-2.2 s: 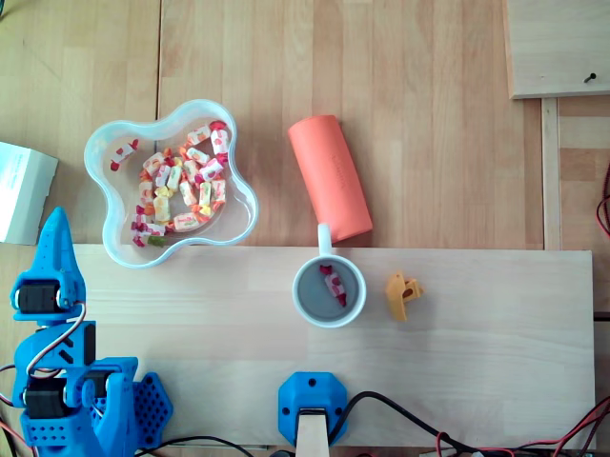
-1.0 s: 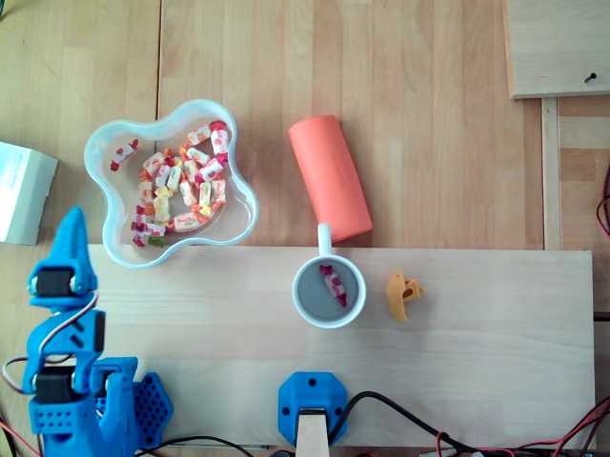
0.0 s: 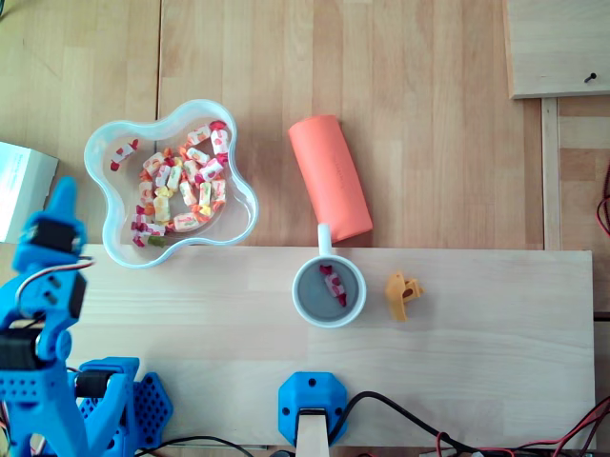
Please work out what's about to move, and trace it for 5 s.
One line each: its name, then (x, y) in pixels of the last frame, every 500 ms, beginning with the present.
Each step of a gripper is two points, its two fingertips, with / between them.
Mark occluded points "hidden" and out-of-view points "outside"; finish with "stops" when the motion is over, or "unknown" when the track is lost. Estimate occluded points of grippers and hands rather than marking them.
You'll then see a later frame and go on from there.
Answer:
gripper: (72, 175)/(72, 175) (138, 208)/(139, 208) (168, 243)/(169, 243) (129, 243)/(130, 243) (130, 232)/(130, 232) (130, 231)/(131, 231) (139, 234)/(139, 236) (143, 225)/(154, 253) (144, 225)/(155, 253) (144, 226)/(149, 238) (146, 227)/(153, 248)

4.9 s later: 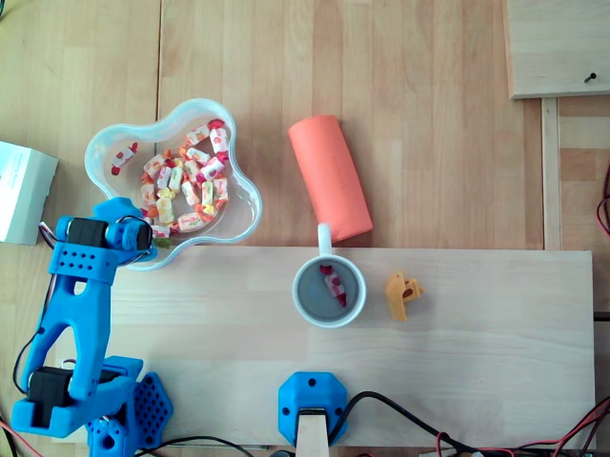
gripper: (146, 227)/(153, 247) (148, 212)/(156, 233) (150, 215)/(158, 236) (152, 221)/(160, 241) (158, 223)/(165, 244) (158, 223)/(165, 244) (159, 228)/(166, 248) (159, 228)/(166, 248) (159, 228)/(166, 248) (159, 227)/(163, 239) (159, 227)/(161, 235)

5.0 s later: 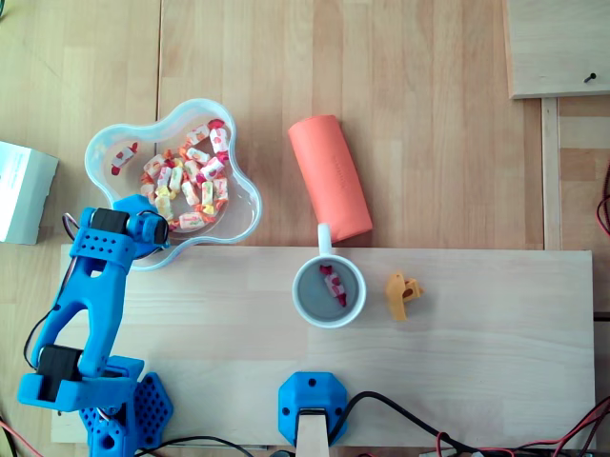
gripper: (159, 227)/(161, 235) (159, 226)/(164, 244) (147, 225)/(154, 242) (148, 225)/(154, 241) (148, 225)/(152, 235) (148, 225)/(151, 233) (148, 224)/(150, 231) (147, 221)/(149, 224) (147, 222)/(153, 237) (160, 224)/(164, 239) (161, 212)/(165, 225)

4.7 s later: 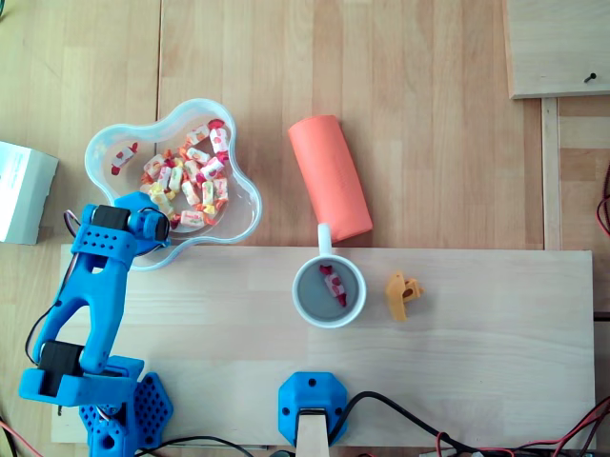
pink and white wrapped candy: (162, 225) (162, 223) (162, 224) (163, 225) (163, 226) (163, 226) hidden hidden (139, 228) (198, 253) (256, 277)
gripper: (160, 225)/(164, 237) (161, 211)/(165, 224) (159, 219)/(164, 232) (160, 223)/(164, 236) (161, 225)/(165, 237) (161, 225)/(163, 233) (161, 210)/(164, 218) (149, 218)/(153, 227) (134, 229)/(139, 238) (161, 219)/(168, 227) (252, 275)/(260, 284)

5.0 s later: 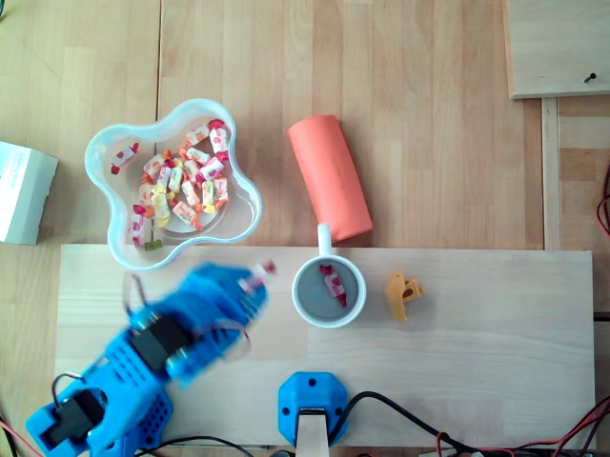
pink and white wrapped candy: (256, 277) (303, 291) (330, 290) (329, 277) (330, 281) (332, 289) (325, 289) (318, 288) stops
gripper: (252, 275)/(260, 284) (304, 310)/(311, 319) (328, 275)/(334, 283) (326, 275)/(333, 283) (323, 277)/(329, 285) (328, 288)/(334, 296) (328, 288)/(335, 297) (328, 288)/(340, 303) (315, 267)/(328, 280) (221, 178)/(238, 183) (101, 128)/(119, 125)

